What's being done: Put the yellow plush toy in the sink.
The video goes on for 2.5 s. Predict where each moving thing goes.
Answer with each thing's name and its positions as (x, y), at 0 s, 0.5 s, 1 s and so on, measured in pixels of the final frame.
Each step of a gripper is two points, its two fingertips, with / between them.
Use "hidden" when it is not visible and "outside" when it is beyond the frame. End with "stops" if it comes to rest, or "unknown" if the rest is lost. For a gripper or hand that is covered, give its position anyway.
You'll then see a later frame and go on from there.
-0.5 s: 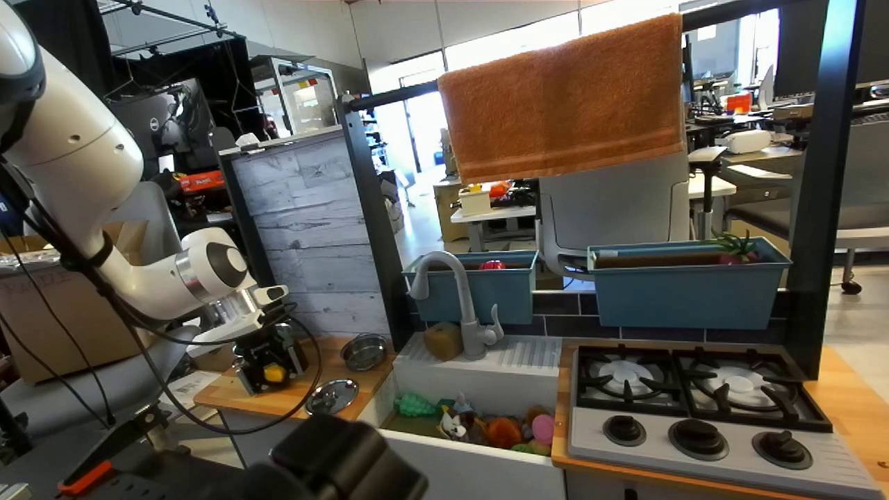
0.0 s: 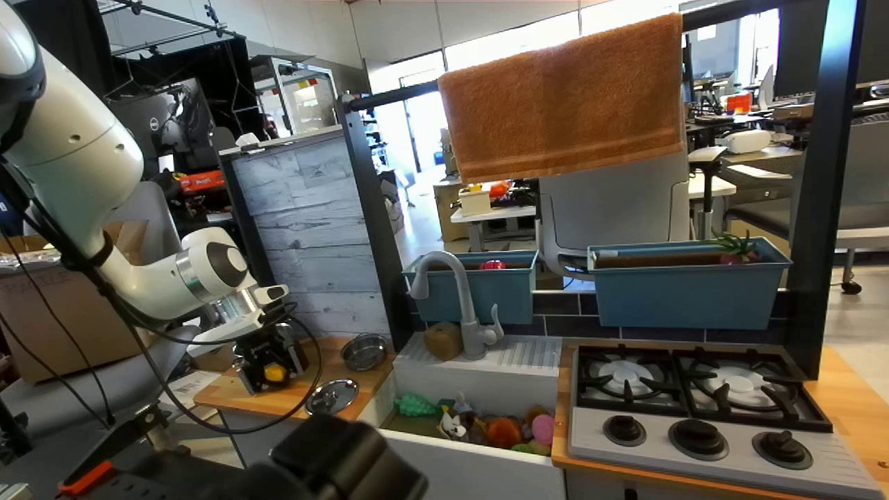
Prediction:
yellow plush toy: (278, 369) (283, 365) (340, 321) (398, 389) (419, 416) (420, 414)
gripper: (291, 392)/(291, 392) (295, 389)/(295, 389) (352, 340)/(339, 349) (376, 318)/(355, 334) (388, 326)/(368, 335) (389, 326)/(366, 337)

